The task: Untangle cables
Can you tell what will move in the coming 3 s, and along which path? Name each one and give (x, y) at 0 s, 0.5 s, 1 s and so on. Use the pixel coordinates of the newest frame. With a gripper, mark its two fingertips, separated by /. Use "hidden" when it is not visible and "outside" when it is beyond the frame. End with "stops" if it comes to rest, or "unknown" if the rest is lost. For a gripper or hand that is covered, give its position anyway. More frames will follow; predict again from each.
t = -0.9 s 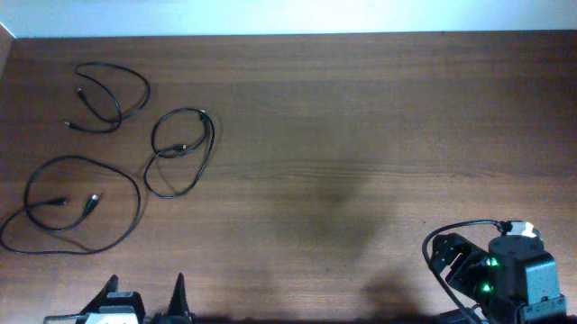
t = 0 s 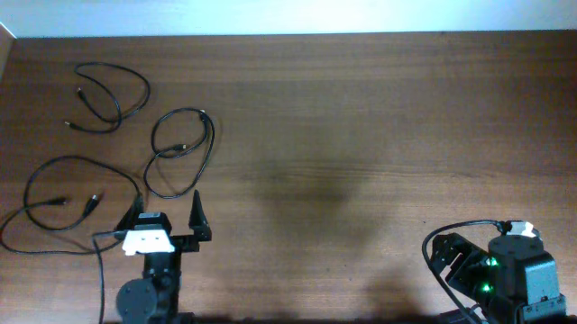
robot's left gripper: (142, 193)/(195, 191) (156, 198)/(204, 196) (148, 199)/(196, 195) (153, 198)/(201, 196) stops
robot's right gripper: (436, 240)/(480, 266) (436, 240)/(480, 266) (436, 240)/(480, 266) (436, 240)/(480, 266) (439, 241)/(482, 267) (420, 192)/(464, 188) (410, 197)/(459, 191)

